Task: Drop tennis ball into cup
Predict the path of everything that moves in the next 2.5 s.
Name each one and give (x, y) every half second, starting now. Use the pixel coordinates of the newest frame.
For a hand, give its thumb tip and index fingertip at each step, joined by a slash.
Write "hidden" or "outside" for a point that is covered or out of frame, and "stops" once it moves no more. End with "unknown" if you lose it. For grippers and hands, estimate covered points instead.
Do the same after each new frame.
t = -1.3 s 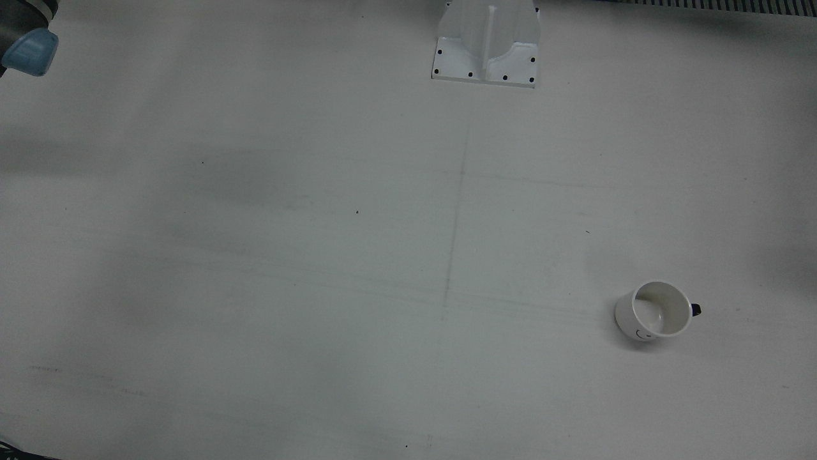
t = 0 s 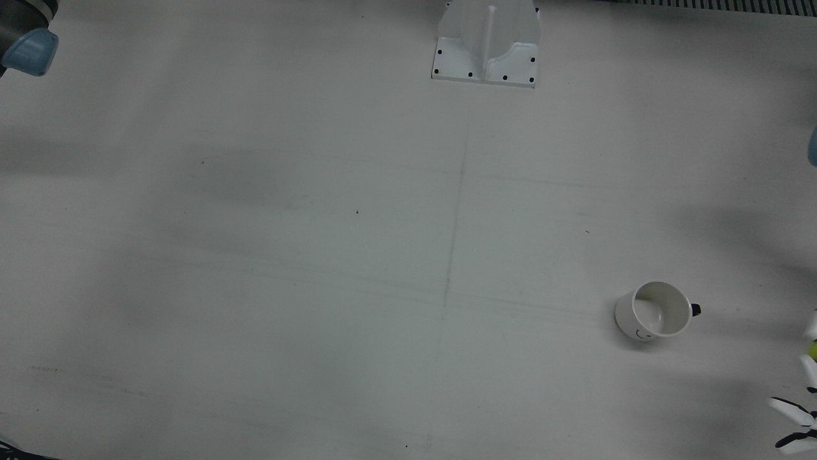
yellow tennis ball: (816, 353) (729, 322) (701, 305) (681, 300) (670, 306) (659, 312)
five-fingered robot hand: (807, 335)/(803, 356) (701, 295)/(692, 315) (674, 268)/(667, 296) (660, 254)/(654, 286) outside outside

